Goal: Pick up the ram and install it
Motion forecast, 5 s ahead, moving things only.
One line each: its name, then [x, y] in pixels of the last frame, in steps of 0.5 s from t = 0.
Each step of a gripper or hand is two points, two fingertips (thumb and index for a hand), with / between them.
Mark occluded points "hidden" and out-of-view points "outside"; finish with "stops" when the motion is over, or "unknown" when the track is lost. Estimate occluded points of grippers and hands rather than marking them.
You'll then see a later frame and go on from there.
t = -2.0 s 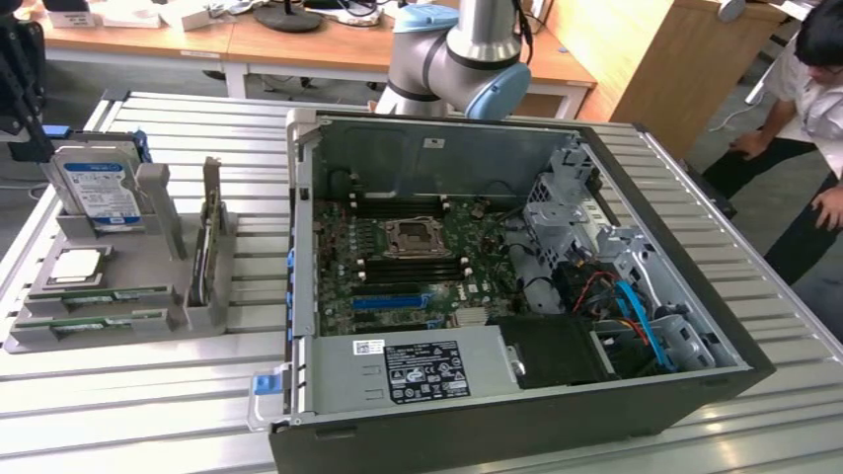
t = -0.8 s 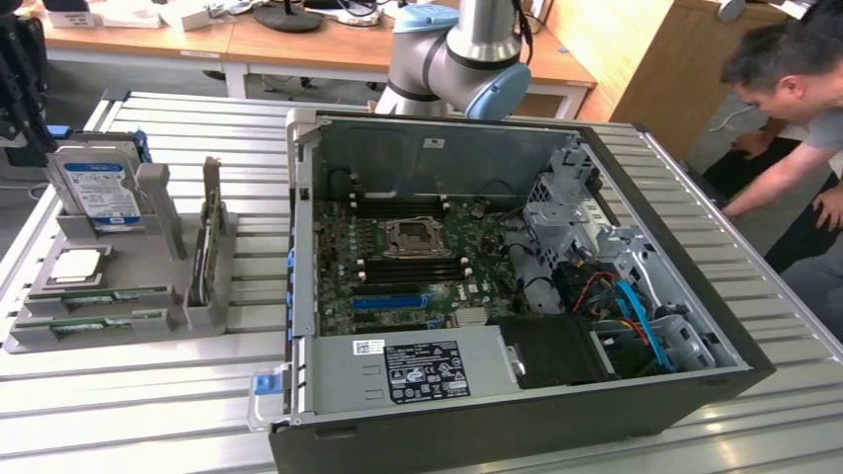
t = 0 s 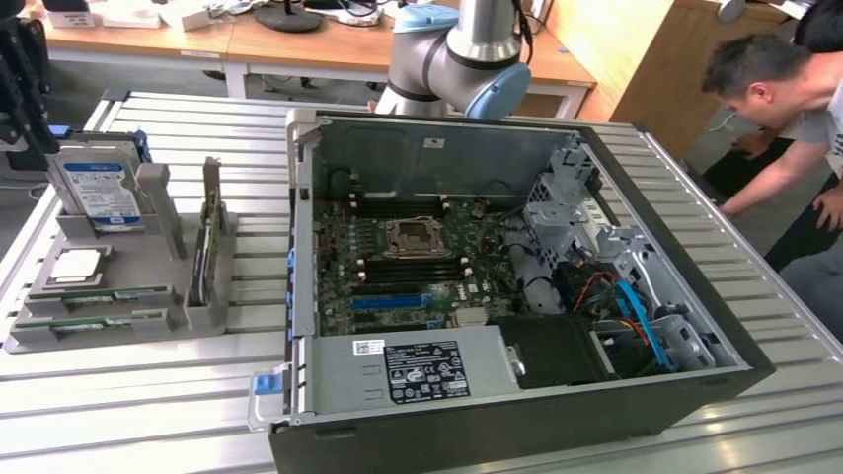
black robot gripper: [14, 171]/[30, 165] [20, 176]/[36, 170] [24, 184]/[40, 177] [28, 191]/[44, 184] [31, 197]/[47, 190] [34, 201]/[50, 195] [38, 207]/[53, 200] [41, 212]/[56, 205] [43, 217]/[59, 209] [46, 222]/[62, 214] [50, 228]/[65, 220]

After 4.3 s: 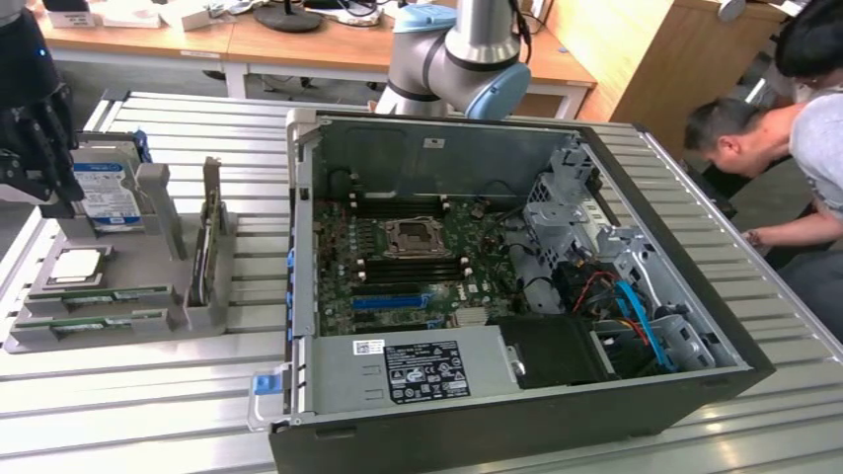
black robot gripper: [45, 220]/[61, 212] [48, 226]/[64, 217] [52, 232]/[67, 223] [55, 237]/[70, 228] [59, 243]/[73, 233] [61, 247]/[75, 237] [63, 251]/[77, 241] [65, 256]/[80, 245] [68, 261]/[82, 250] [70, 265]/[84, 254] [72, 269]/[86, 258]
human hand on the right: [747, 244]/[739, 237] outside outside outside outside outside [761, 259]/[753, 252] [757, 255]/[749, 248] outside outside outside

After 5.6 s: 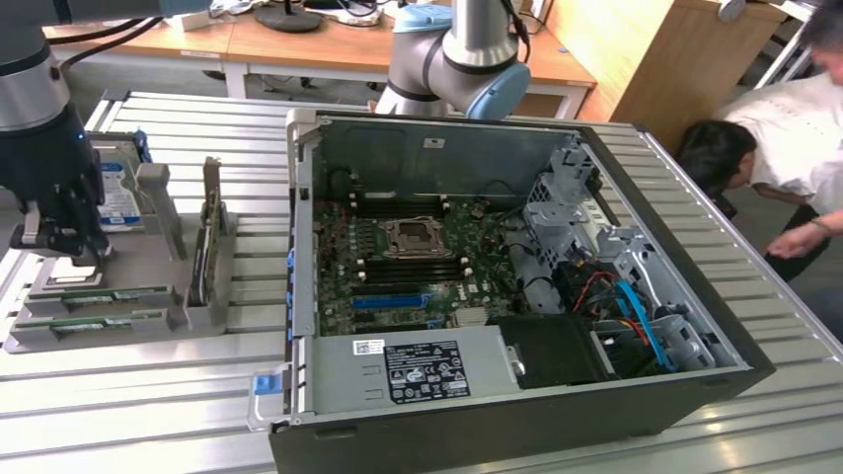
black robot gripper: [74, 273]/[87, 261] [74, 274]/[87, 262] [72, 278]/[85, 265] [70, 282]/[83, 269] [69, 287]/[82, 274] [67, 291]/[79, 277] [65, 295]/[77, 280] [63, 298]/[75, 284] [63, 302]/[75, 288] [66, 305]/[76, 291] [67, 309]/[78, 294]
human hand on the right: [780, 257]/[768, 250] outside outside outside outside outside outside outside outside [834, 191]/[822, 187] [807, 186]/[790, 184]

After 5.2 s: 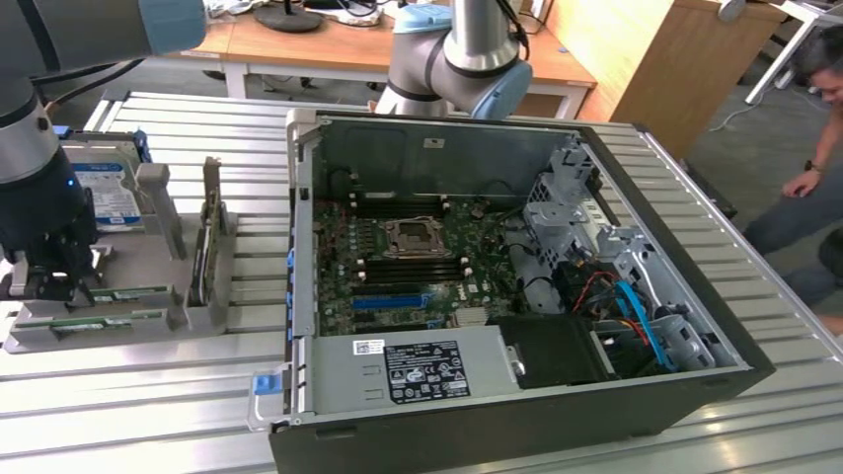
black robot gripper: [67, 309]/[78, 295] [67, 313]/[78, 298] [67, 315]/[78, 301] [68, 317]/[78, 302] [68, 319]/[79, 304] [70, 321]/[80, 305] [72, 323]/[82, 307] [75, 326]/[85, 310] [78, 328]/[87, 312] stops
human hand on the right: [801, 195]/[785, 194] [789, 192]/[774, 189] [781, 189]/[767, 187] [777, 188]/[763, 186] [773, 187]/[760, 186] [771, 186]/[758, 186] [769, 185]/[756, 185] [767, 184]/[754, 184] outside outside [768, 199]/[754, 198]

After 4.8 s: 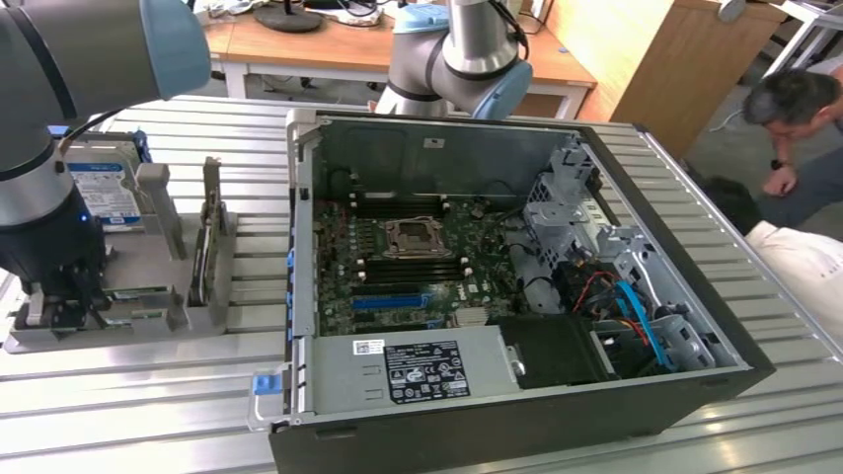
black robot gripper: [80, 330]/[90, 315] [81, 330]/[90, 315] [82, 330]/[91, 315] [84, 330]/[93, 314] [88, 329]/[95, 313] [91, 328]/[99, 312] [94, 328]/[101, 312] stops
human hand on the right: [781, 194]/[767, 192] [761, 201]/[748, 200] outside outside outside outside outside outside [718, 201]/[707, 199] stops

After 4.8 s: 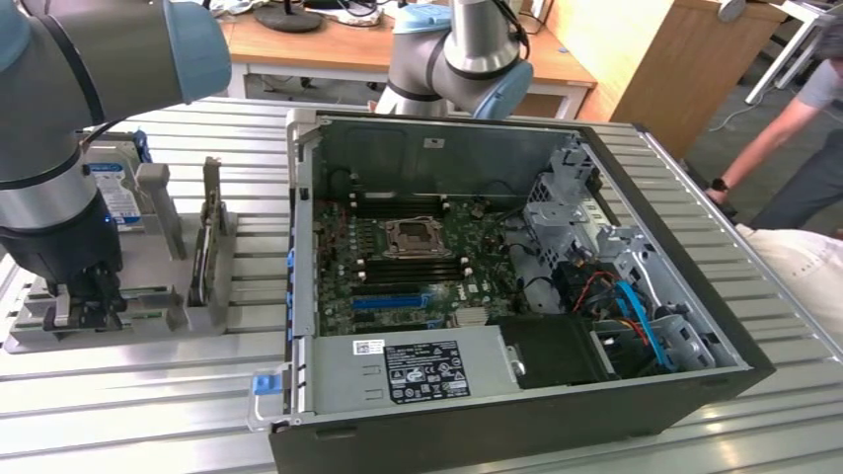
human hand on the right: [719, 204]/[709, 200] [723, 208]/[714, 203] [726, 211]/[717, 205] outside outside [807, 211]/[798, 212] [803, 216]/[792, 216] [801, 220]/[789, 220] [800, 221]/[788, 223] stops

